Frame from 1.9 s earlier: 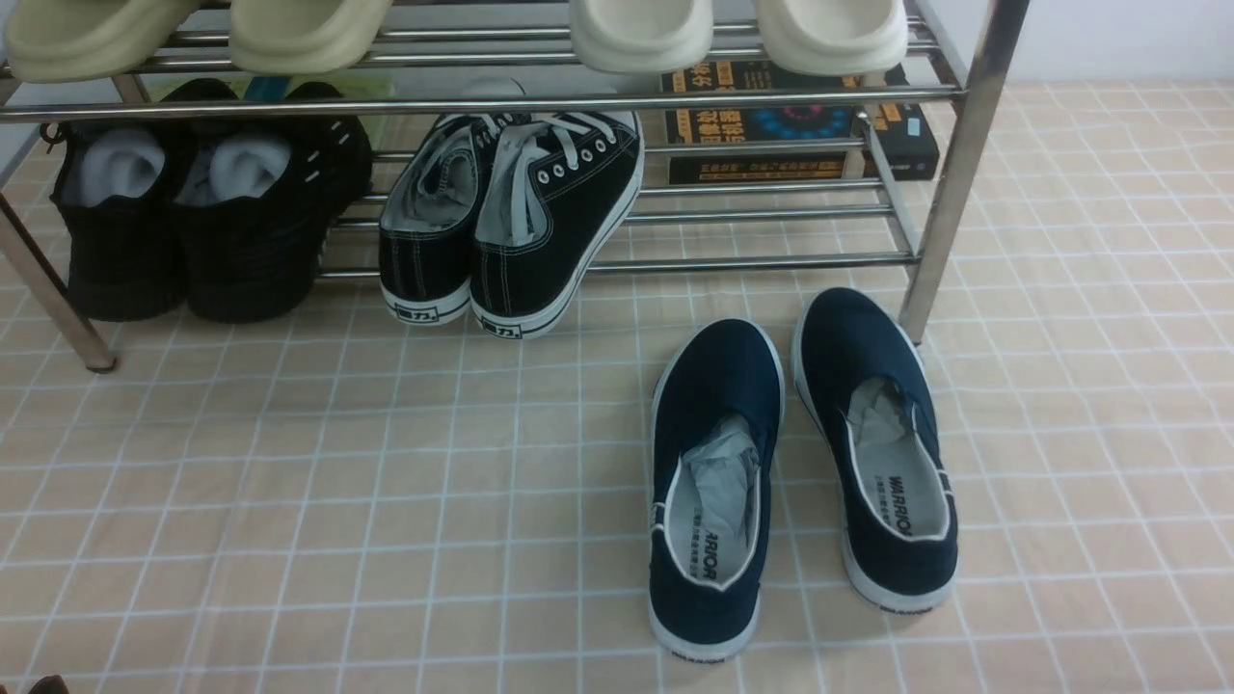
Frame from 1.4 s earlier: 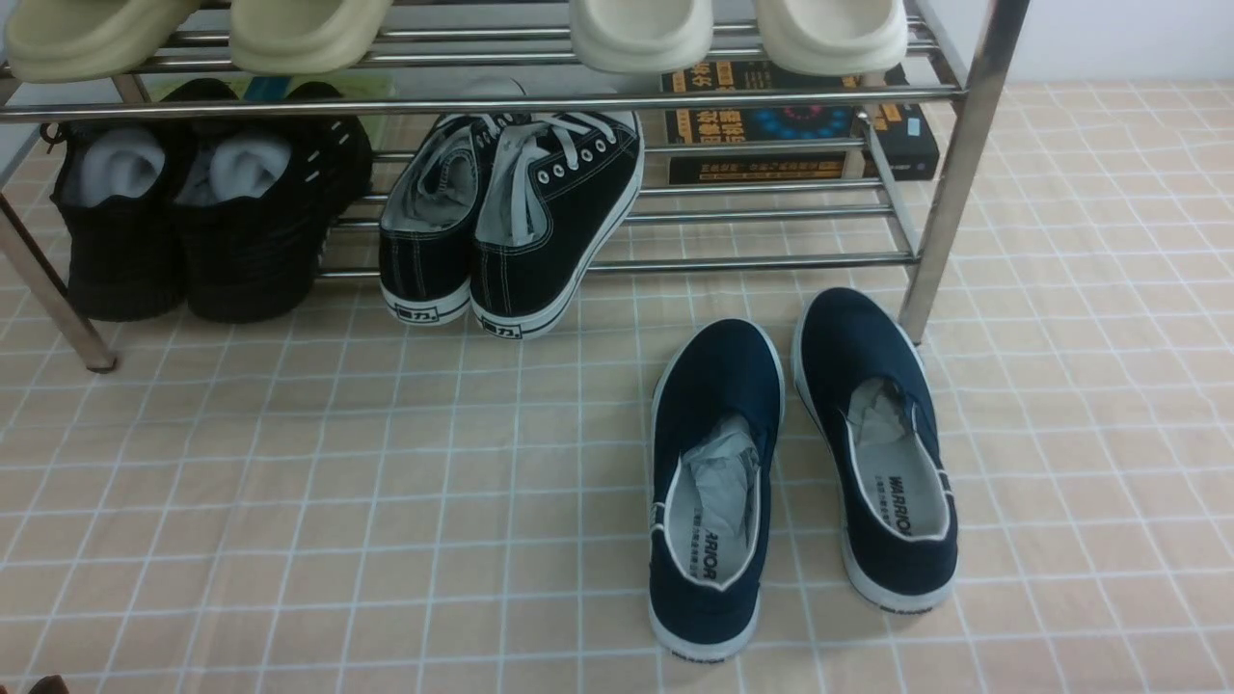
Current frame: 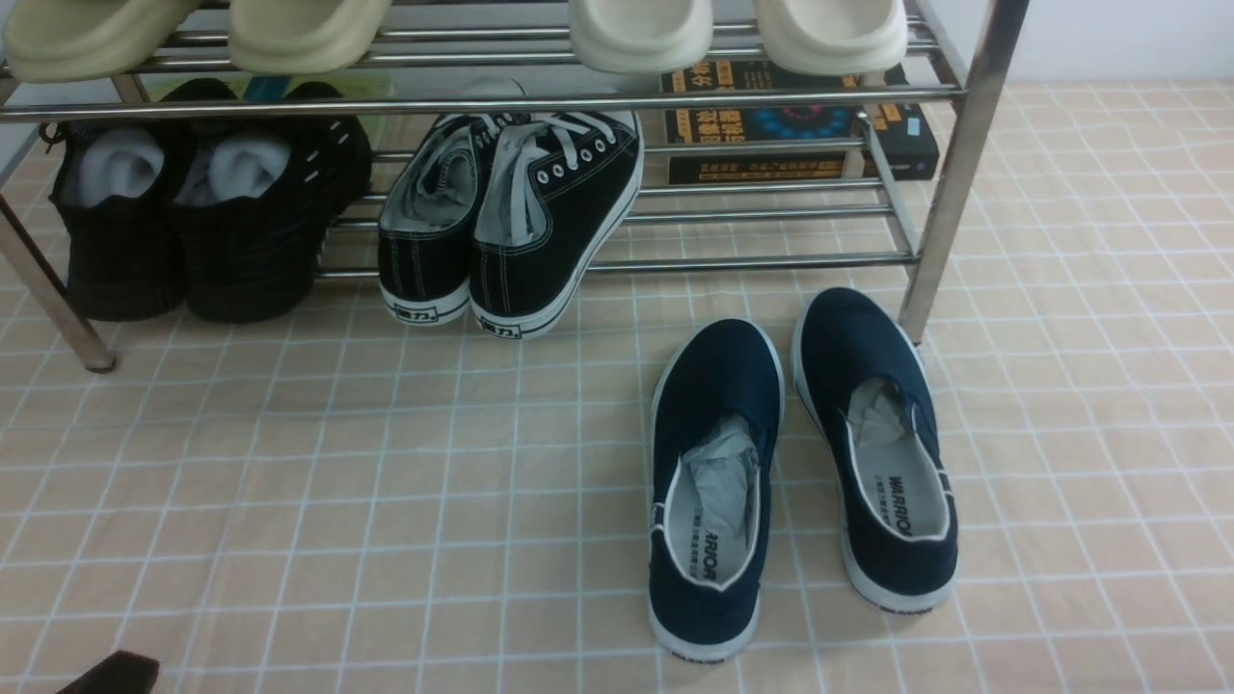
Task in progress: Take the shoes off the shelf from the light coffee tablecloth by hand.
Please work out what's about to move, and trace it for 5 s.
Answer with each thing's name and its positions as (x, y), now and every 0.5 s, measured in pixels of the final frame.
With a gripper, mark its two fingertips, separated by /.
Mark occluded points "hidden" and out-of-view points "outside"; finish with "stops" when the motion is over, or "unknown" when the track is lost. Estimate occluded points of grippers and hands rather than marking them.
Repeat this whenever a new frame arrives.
black lace-up canvas sneaker: (443, 208) (443, 208) (443, 208) (443, 208) (443, 208) (430, 223) (405, 237) (372, 243) (317, 311) (157, 371) (178, 385)
robot's left gripper: outside/(140, 677) (76, 543)/(76, 543) (245, 333)/(257, 328) (339, 223)/(394, 202) (368, 243)/(414, 223) (390, 238)/(392, 238) (357, 219)/(360, 219) (270, 129)/(273, 128) (191, 272)/(195, 270) outside (136, 225)/(140, 222)

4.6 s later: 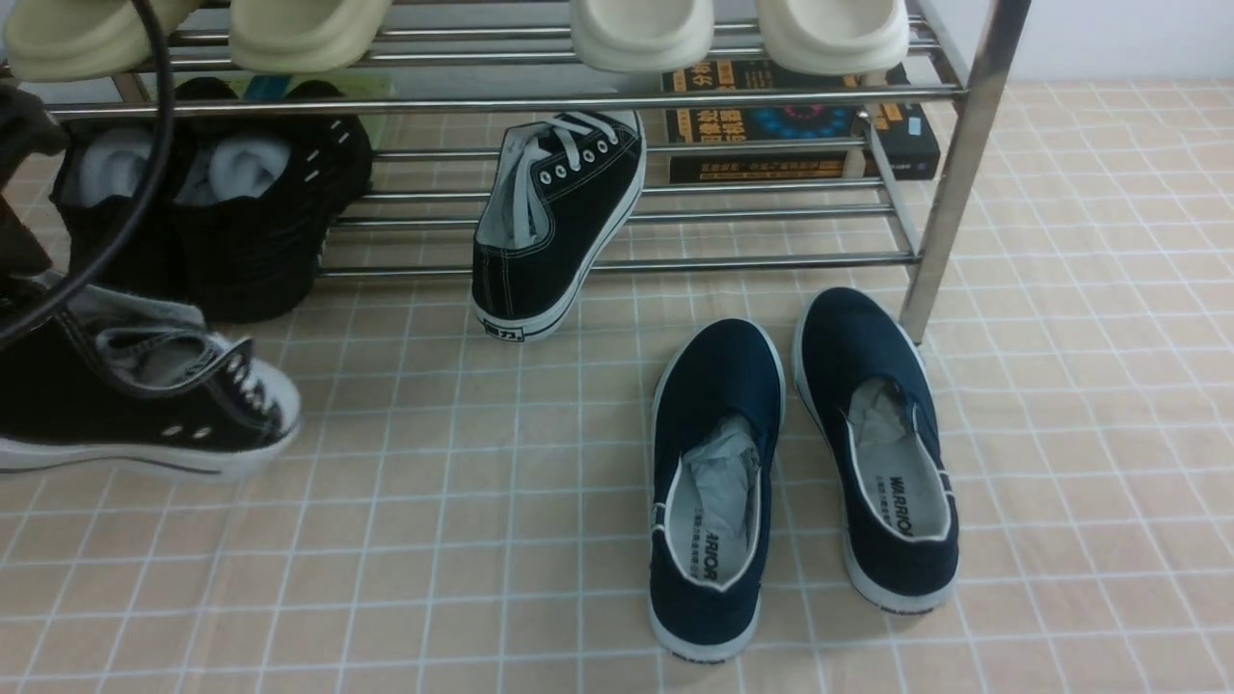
black lace-up canvas sneaker: (120, 382) (192, 386) (256, 405) (285, 482) (308, 544) stops
black lace-up canvas sneaker: (557, 220) (557, 220) (557, 220) (557, 220) (557, 220) (557, 220) (557, 220) (555, 222) (552, 235) (546, 291) (539, 347)
robot's left gripper: (16, 254)/(21, 251) (153, 232)/(157, 230) (174, 339)/(177, 336) (191, 500)/(197, 496) (146, 525)/(200, 502) (89, 502)/(90, 502) (82, 510)/(84, 510) (57, 512)/(62, 511) (52, 510)/(60, 509) (46, 511)/(58, 509) (28, 508)/(41, 506)
robot's right gripper: outside outside outside outside outside (846, 664)/(857, 649) (528, 298)/(530, 297) (518, 221)/(581, 225) (544, 249)/(595, 253) (522, 212)/(524, 212) (460, 241)/(463, 241)

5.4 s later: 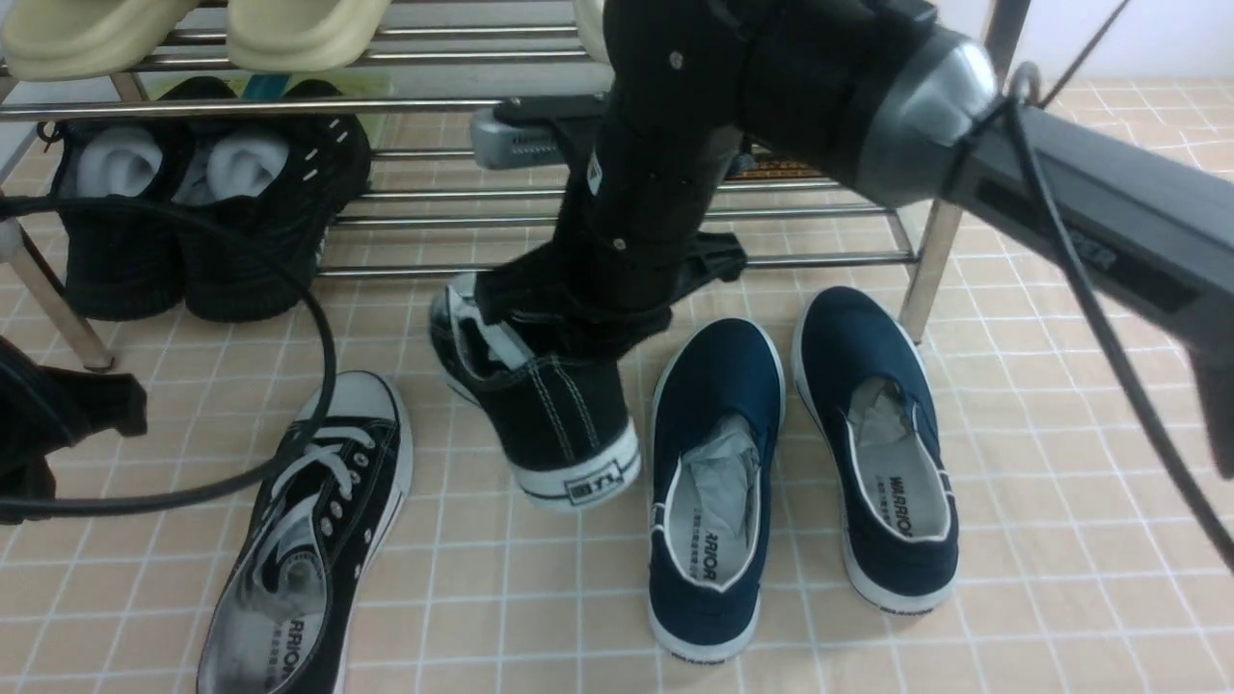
black lace-up canvas sneaker: (534, 391) (512, 444) (491, 496) (486, 521) (492, 529) stops
robot's left gripper: (19, 504)/(35, 502) (25, 491)/(42, 488) (27, 487)/(44, 484) (27, 487)/(45, 484) (26, 487)/(45, 484) (29, 503)/(51, 499) (28, 517)/(54, 512) (27, 518)/(57, 512) (21, 517)/(52, 511) (13, 520)/(49, 514) outside/(32, 524)
robot's right gripper: (576, 363)/(581, 363) (580, 461)/(585, 460) (550, 479)/(556, 479) (505, 557)/(517, 556) (469, 569)/(537, 544) (526, 296)/(528, 295) (1009, 342)/(1010, 341) outside outside outside outside

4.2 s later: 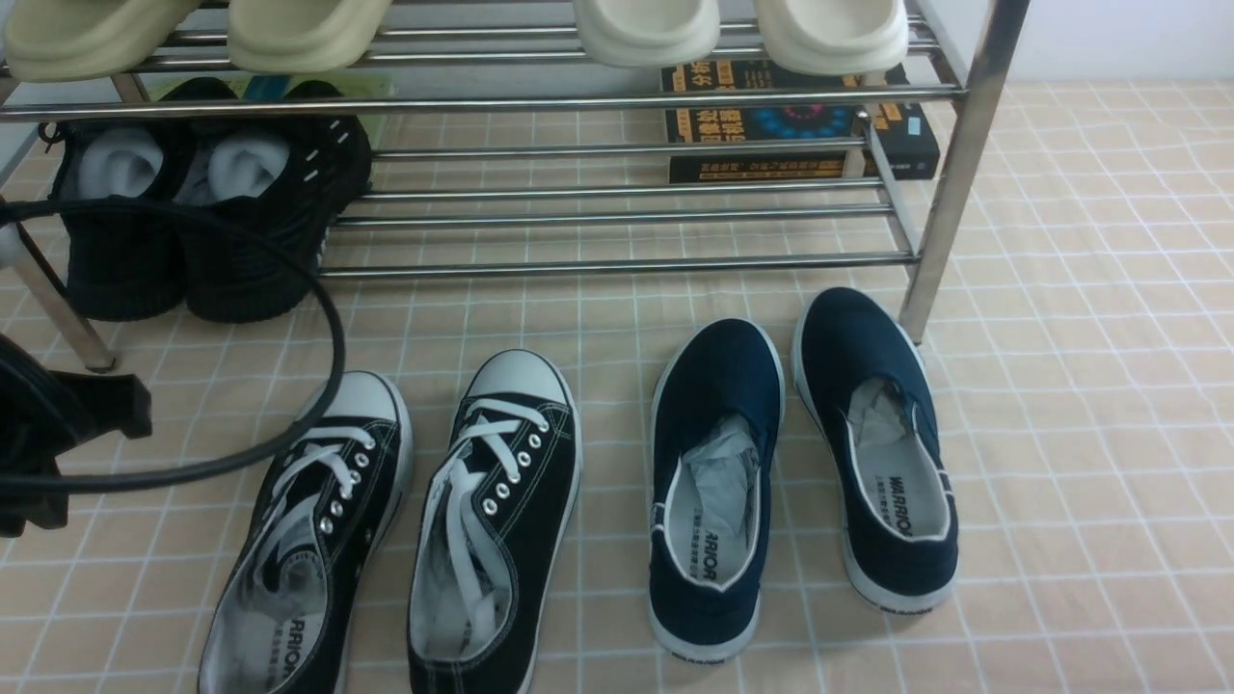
robot's left gripper: (17, 517)/(51, 511) (7, 526)/(44, 519) outside/(34, 514) (3, 503)/(43, 496) (15, 475)/(57, 468) (13, 474)/(58, 467) outside/(14, 486) outside/(17, 483) outside outside outside
robot's right gripper: outside outside outside/(1184, 691) outside outside stops

